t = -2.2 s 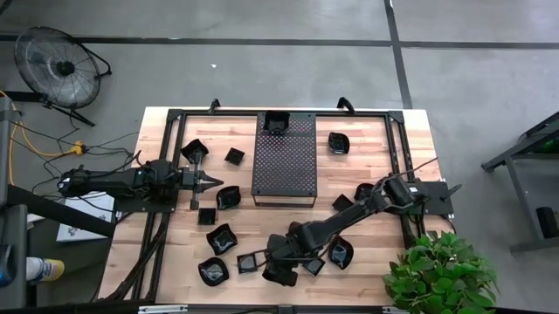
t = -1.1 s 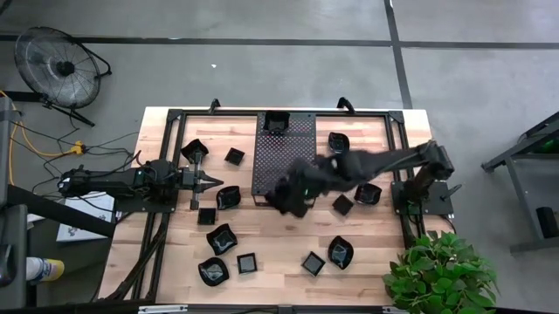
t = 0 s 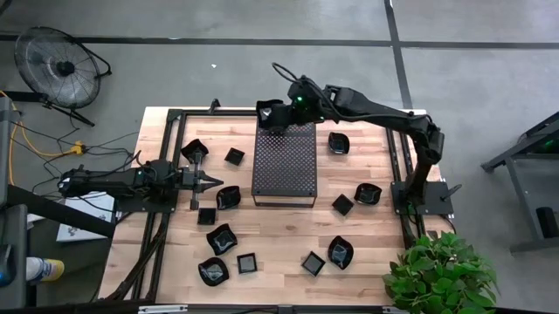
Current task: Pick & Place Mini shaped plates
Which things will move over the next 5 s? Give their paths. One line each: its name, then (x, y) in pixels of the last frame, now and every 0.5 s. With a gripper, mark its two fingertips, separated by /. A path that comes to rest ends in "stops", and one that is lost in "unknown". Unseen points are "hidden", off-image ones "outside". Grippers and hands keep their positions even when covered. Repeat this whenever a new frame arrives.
robot's right gripper: (282, 117)/(282, 117) (285, 117)/(285, 117) (287, 119)/(287, 119) (287, 120)/(287, 120) (286, 124)/(287, 124) (283, 127)/(287, 128) (296, 150)/(300, 150) (330, 141)/(334, 140) (324, 150)/(328, 149) (332, 163)/(336, 162) (337, 160)/(339, 157)

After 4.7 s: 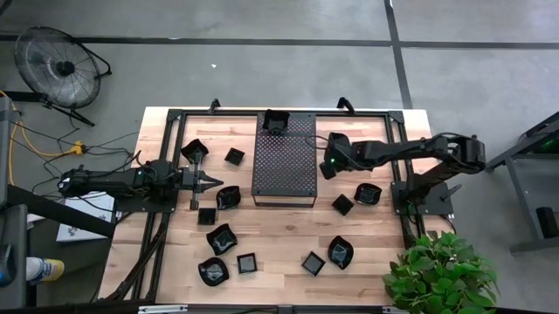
black leaf-shaped mini plate: (339, 143) (339, 143) (339, 143) (339, 143) (339, 143) (339, 143) (342, 143) (345, 149) (333, 153) (311, 153) (297, 151)
robot's right gripper: (334, 161)/(338, 159) (338, 158)/(340, 155) (339, 155)/(341, 151) (340, 152)/(341, 149) (340, 150)/(341, 147) (341, 149)/(341, 149) (343, 153)/(343, 153) (345, 164)/(345, 164) (340, 165)/(340, 165) (314, 166)/(314, 166) (303, 161)/(303, 161)

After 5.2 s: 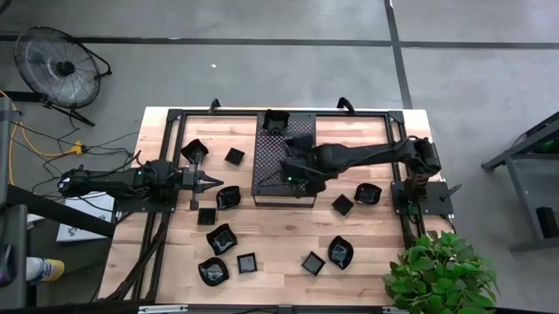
robot's right gripper: (303, 159)/(303, 159) (301, 160)/(301, 160) (302, 158)/(302, 158) (302, 159)/(302, 158) (304, 161)/(304, 155) (319, 167)/(321, 155) (336, 202)/(341, 193) (353, 220)/(358, 212) (363, 211)/(366, 202) (365, 208)/(367, 200) (363, 202)/(365, 194)

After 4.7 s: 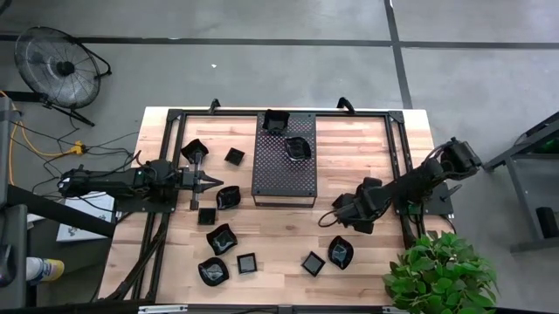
black leaf-shaped mini plate: (368, 194) (368, 194) (368, 194) (367, 194) (366, 194) (365, 195) (363, 196) (361, 197) (360, 195) (360, 189) (348, 182)
robot's right gripper: (365, 208)/(367, 199) (363, 200)/(364, 193) (360, 200)/(362, 195) (361, 199)/(361, 198) (360, 199)/(360, 199) (360, 201)/(360, 201) (354, 214)/(354, 214) (348, 221)/(348, 221) (351, 218)/(351, 218) (360, 203)/(360, 203) (352, 194)/(352, 194)

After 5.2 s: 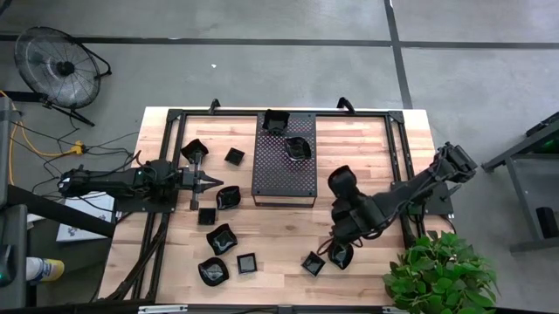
black leaf-shaped mini plate: (342, 180) (333, 156) (309, 159) (301, 153) (297, 150) stops
robot's right gripper: (346, 192)/(346, 192) (340, 168)/(340, 168) (318, 169)/(318, 168) (312, 157)/(312, 157) (308, 152)/(308, 152) (309, 147)/(308, 147) (309, 150)/(306, 150) (309, 148)/(305, 147) (325, 140)/(319, 135) (337, 168)/(340, 160) (350, 213)/(355, 208)

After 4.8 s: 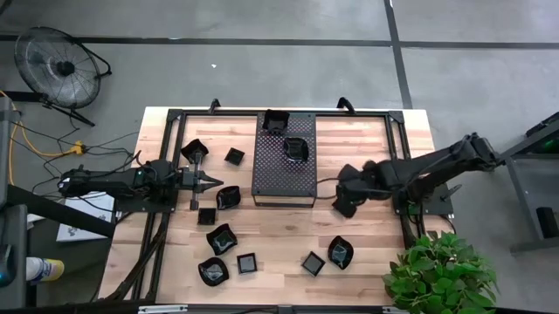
black leaf-shaped mini plate: (341, 252) (341, 252) (341, 252) (341, 252) (341, 252) (341, 252) (340, 251) (343, 233) (326, 177) (316, 145) (305, 133)
robot's right gripper: (345, 194)/(350, 188) (347, 239)/(353, 234) (344, 240)/(349, 235) (342, 243)/(347, 239) (341, 245)/(346, 240) (342, 243)/(345, 240) (344, 240)/(344, 240) (346, 222)/(347, 222) (327, 166)/(327, 166) (315, 132)/(315, 132) (305, 122)/(305, 122)

